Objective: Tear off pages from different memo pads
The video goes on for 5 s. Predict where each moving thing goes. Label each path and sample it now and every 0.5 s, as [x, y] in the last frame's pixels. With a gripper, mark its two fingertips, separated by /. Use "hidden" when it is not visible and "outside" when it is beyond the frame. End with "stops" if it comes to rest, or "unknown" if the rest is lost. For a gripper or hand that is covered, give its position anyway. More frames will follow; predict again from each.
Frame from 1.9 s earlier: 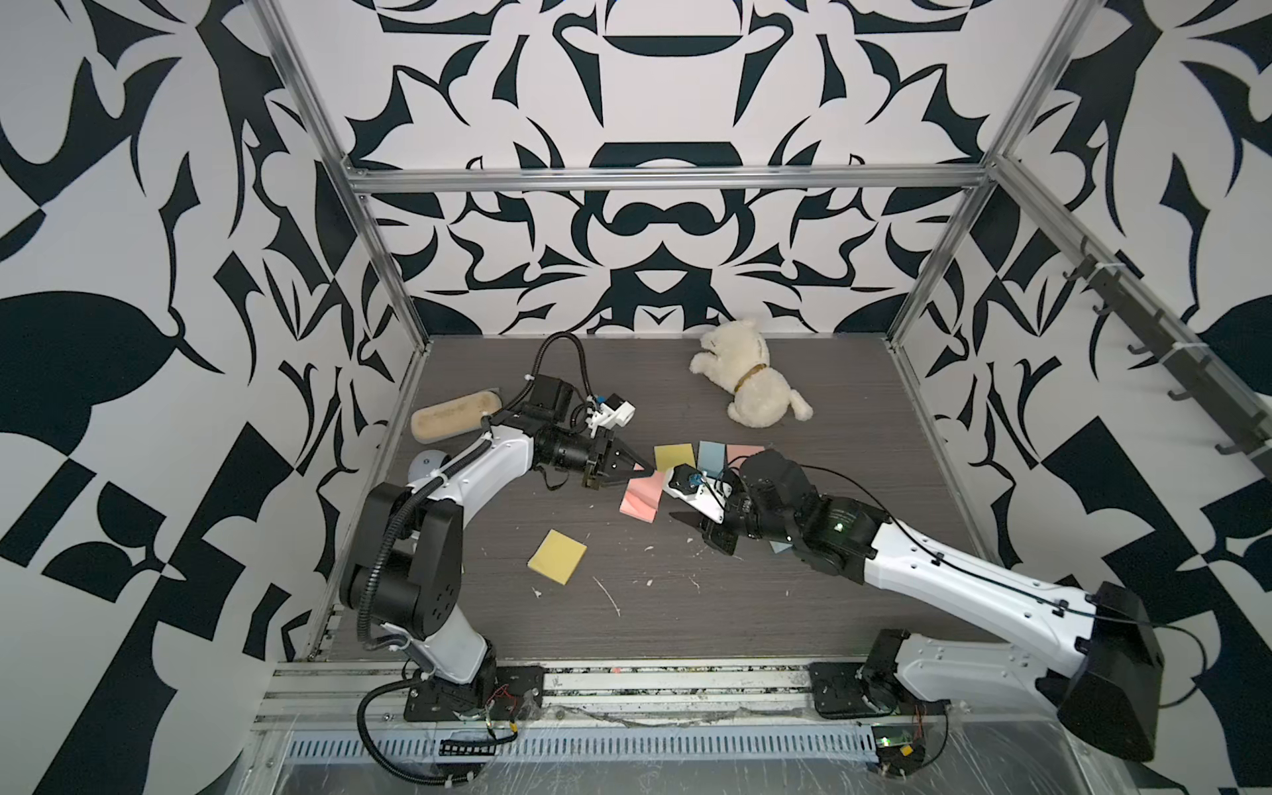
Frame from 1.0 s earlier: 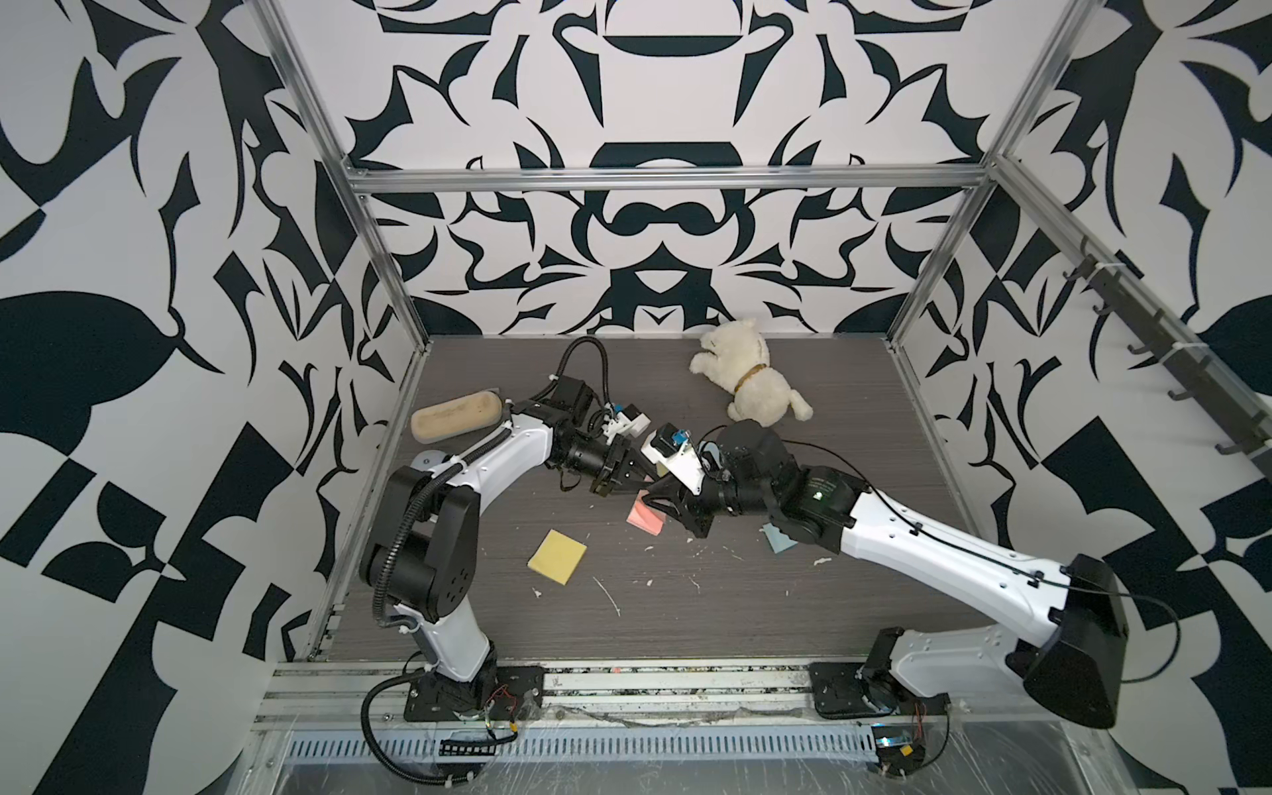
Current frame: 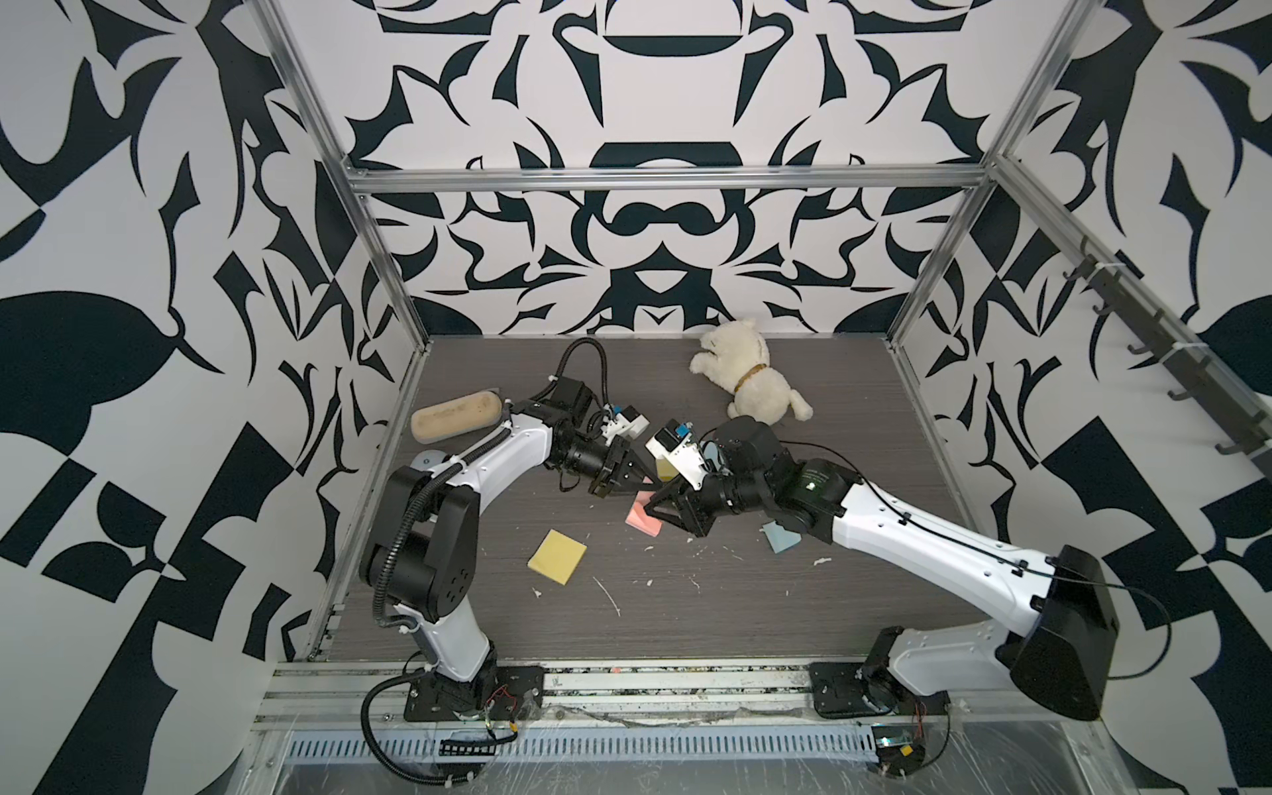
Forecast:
pink memo pad: [646, 515] [646, 515] [646, 515] [646, 515] [648, 508] [653, 492] [668, 479] [662, 467] [666, 460] [650, 477] [626, 483]
pink memo page: [646, 515] [646, 515] [646, 515] [646, 515] [648, 508] [653, 490] [668, 476] [665, 463] [670, 458] hidden hidden
robot's left gripper: [658, 489]/[660, 488] [658, 489]/[659, 488] [659, 490]/[660, 489] [659, 490]/[660, 489] [660, 487]/[661, 485] [653, 473]/[663, 463] [652, 463]/[665, 462] [640, 438]/[651, 439] [664, 460]/[670, 462] [656, 479]/[657, 479] [609, 465]/[611, 463]
robot's right gripper: [646, 509]/[652, 502] [644, 509]/[648, 504] [647, 506]/[650, 502] [640, 510]/[645, 503] [648, 501]/[648, 501] [665, 471]/[665, 471] [674, 453]/[674, 453] [674, 448]/[674, 448] [676, 440]/[676, 440] [757, 414]/[757, 414] [753, 521]/[755, 520]

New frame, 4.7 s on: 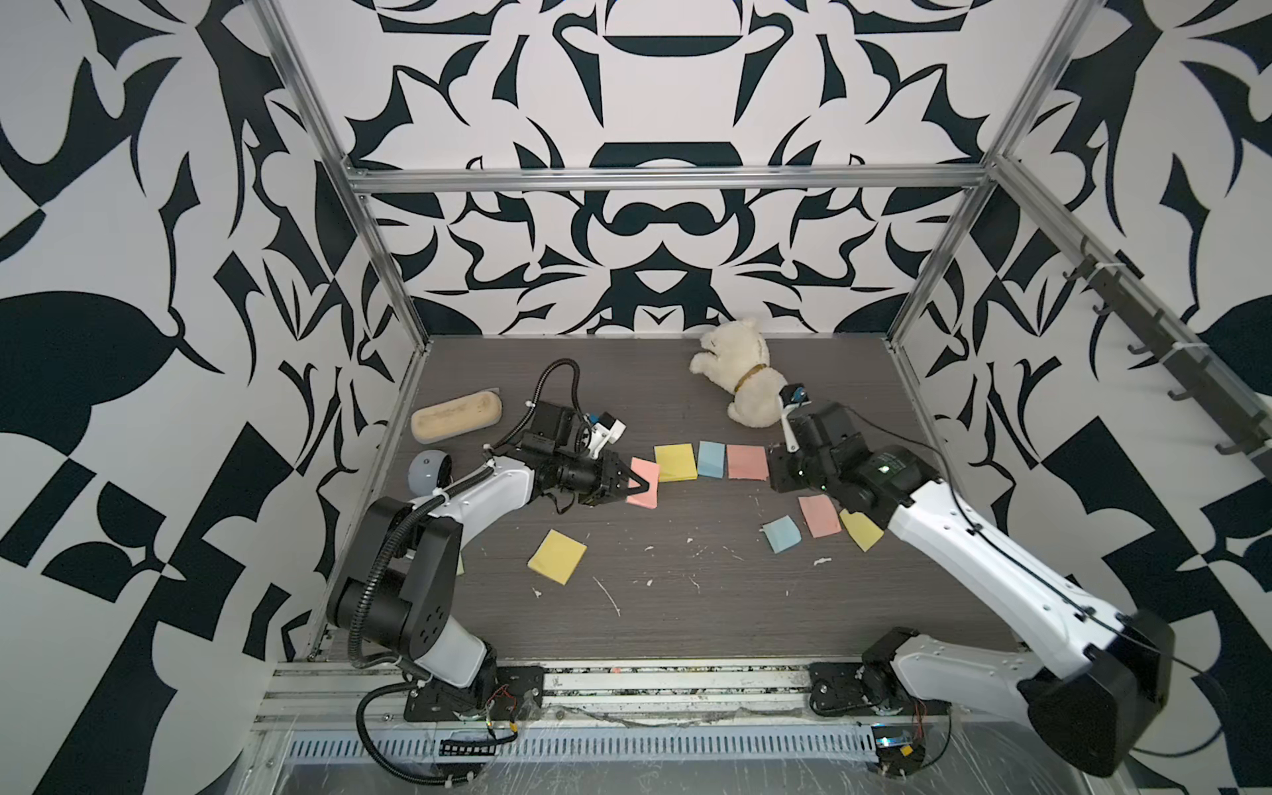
pink memo pad: [642, 483] [616, 483] [600, 481] [614, 477] [634, 473] stops
yellow memo pad: [556, 556] [556, 556] [556, 556] [556, 556] [556, 556] [559, 557] [571, 557] [583, 558] [588, 556] [582, 552] [582, 548]
yellow memo page: [556, 556] [556, 556] [556, 556] [556, 556] [556, 556] [559, 557] [571, 557] [583, 558] [588, 556] [582, 552] [582, 548]
robot's left gripper: [644, 487]/[646, 486] [603, 482]/[605, 480] [601, 484]/[606, 481] [603, 482]/[618, 475] [602, 477]/[623, 467] [519, 533]/[553, 515] [539, 551]/[561, 533] [566, 563]/[584, 546] [570, 565]/[588, 547] [557, 555]/[577, 534] [565, 570]/[579, 555]
robot's right gripper: [777, 456]/[777, 456] [735, 526]/[758, 520] [740, 474]/[768, 469] [715, 477]/[743, 468] [665, 504]/[692, 493] [603, 568]/[630, 564] [579, 565]/[604, 569] [598, 561]/[614, 566] [607, 556]/[609, 557] [602, 548]/[614, 552] [590, 561]/[605, 566]

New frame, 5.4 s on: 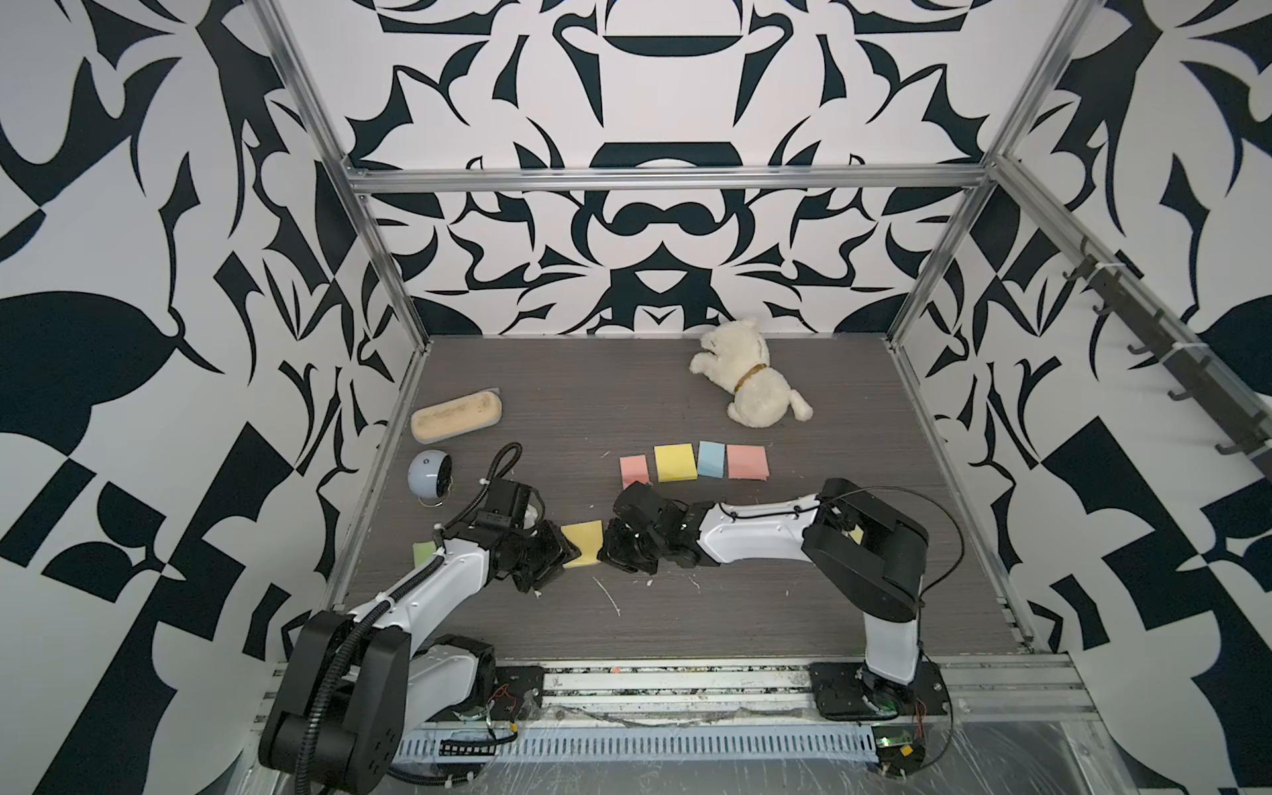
yellow memo pad: [582, 545] [600, 499] [600, 505] [599, 501] [598, 497] [606, 511] stops
yellow memo page: [582, 545] [600, 499] [600, 505] [599, 501] [598, 497] [606, 511] stops
robot's left gripper: [564, 568]/[580, 553] [566, 509]/[582, 487] [594, 479]/[599, 472] [601, 484]/[603, 482] [599, 485]/[601, 484] [614, 497]/[616, 495] stops
robot's right gripper: [599, 559]/[600, 559] [618, 515]/[619, 516] [624, 516]/[624, 517] [623, 510]/[624, 511] [624, 534]/[641, 520] [600, 543]/[618, 523] [599, 537]/[616, 520] [609, 528]/[617, 521] [598, 535]/[617, 520] stops

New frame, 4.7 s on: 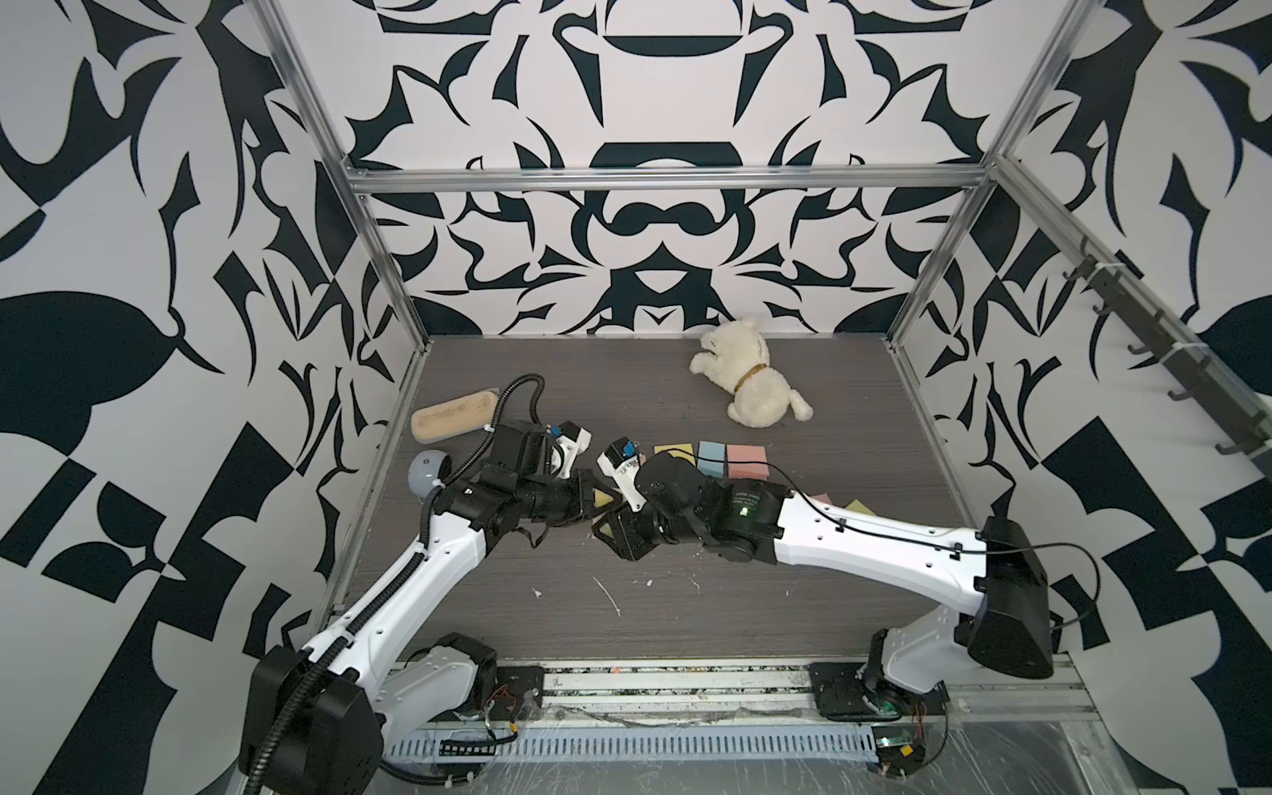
yellow memo pad: [610, 515] [610, 516] [610, 518] [610, 520] [610, 522] hidden [594, 537] [611, 519] [622, 505] [622, 491] [585, 483]
yellow memo page: [610, 515] [610, 516] [610, 518] [610, 520] [610, 522] hidden [594, 537] [611, 519] [623, 503] [624, 485] hidden
robot's left gripper: [619, 501]/[621, 500] [618, 504]/[620, 503] [618, 505]/[620, 504] [618, 507]/[620, 506] [619, 507]/[621, 507] [620, 508]/[623, 507] [602, 493]/[620, 487] [589, 498]/[613, 495] [612, 504]/[630, 505] [626, 504]/[628, 504] [609, 511]/[612, 510]
robot's right gripper: [594, 530]/[612, 518] [594, 530]/[609, 521] [604, 529]/[615, 522] [605, 538]/[614, 530] [614, 529]/[614, 529] [608, 536]/[612, 530] [617, 520]/[617, 520] [636, 489]/[636, 489] [636, 480]/[636, 480] [644, 467]/[644, 467] [717, 441]/[717, 441]

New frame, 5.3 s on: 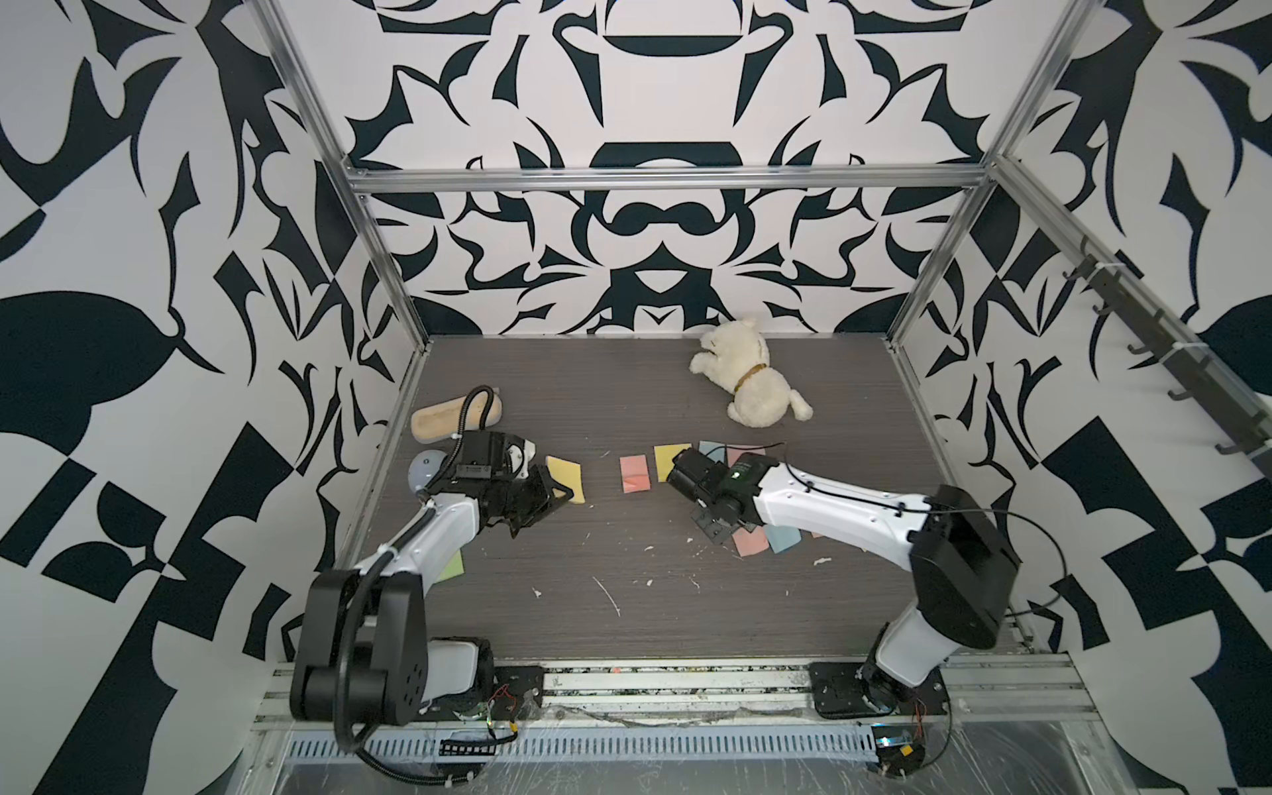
yellow memo pad: [562, 479] [586, 480] [595, 469] [596, 471] [596, 471] [596, 471] hidden hidden hidden hidden hidden
green memo pad: [439, 560] [439, 560] hidden [439, 560] [439, 560] [453, 551] [466, 528] [478, 505] [499, 497] [514, 491] [513, 488]
round grey-blue device: [429, 473] [429, 473] hidden [429, 473] hidden [429, 473] hidden hidden [487, 431] stops
robot's left gripper: [570, 496]/[572, 495] [590, 495]/[593, 493] [588, 483]/[607, 470] [524, 488]/[555, 473] [394, 556]/[432, 509] [435, 571]/[463, 525] [479, 531]/[517, 495] [442, 520]/[475, 484] [484, 501]/[518, 473] [477, 519]/[502, 493] [484, 509]/[496, 494]
robot's right gripper: [725, 511]/[725, 511] [712, 540]/[731, 526] [695, 513]/[717, 499] [654, 506]/[674, 493] [632, 502]/[650, 489] [629, 502]/[647, 490] [620, 518]/[637, 508] [577, 533]/[593, 524] [573, 533]/[589, 525] [547, 518]/[562, 514] [535, 498]/[552, 498]

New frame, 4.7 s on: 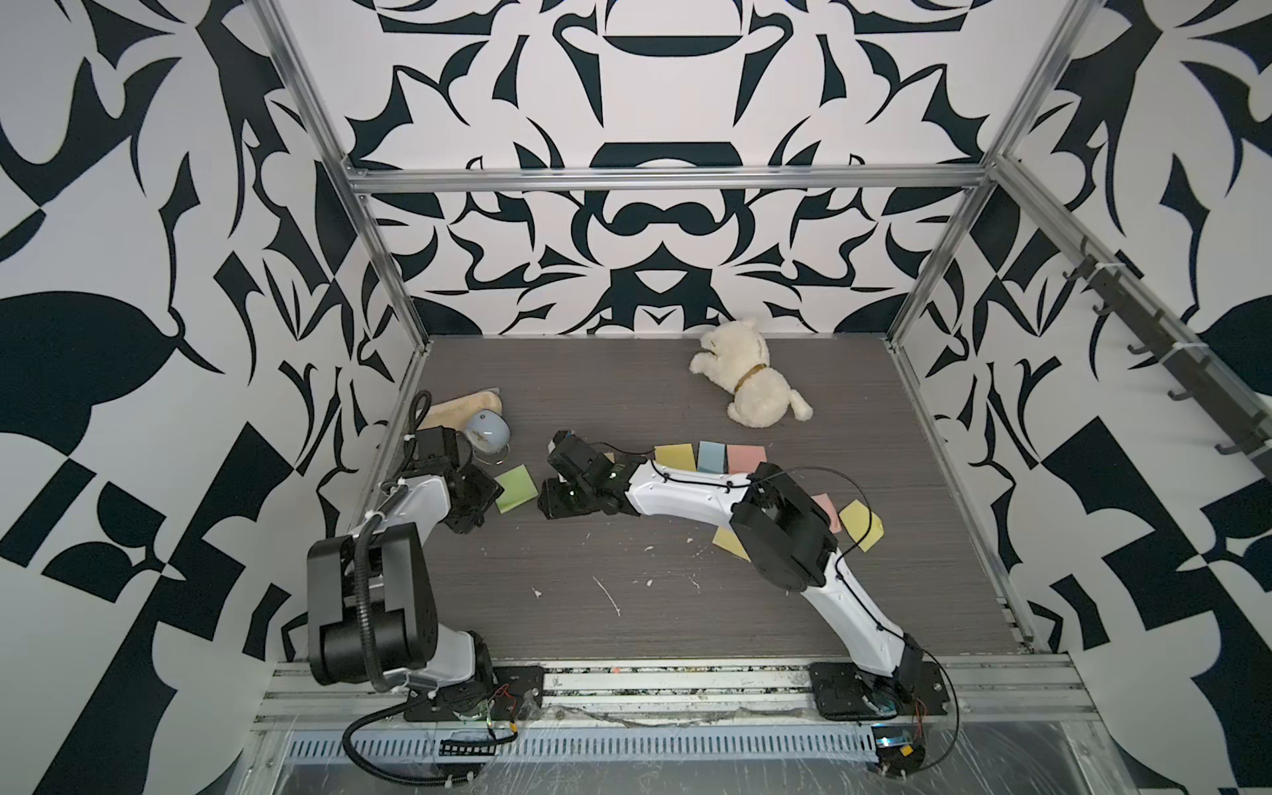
green memo pad: [513, 489] [513, 488] [511, 486] [547, 483] [595, 486] [608, 484] [620, 498] [639, 527] [644, 536] stops
robot's left gripper: [477, 513]/[496, 491] [488, 503]/[496, 492] [493, 495]/[498, 489] [497, 479]/[511, 459] [572, 479]/[586, 463] [595, 474]/[603, 466] [607, 476]/[608, 475] [639, 509]/[640, 509] [650, 521]/[651, 520] stops
robot's right gripper: [537, 506]/[554, 504] [528, 492]/[543, 494] [526, 489]/[528, 490] [564, 492]/[565, 492] [622, 495]/[622, 496] [629, 490]/[629, 491] [647, 510]/[662, 512] [649, 566]/[663, 549] stops

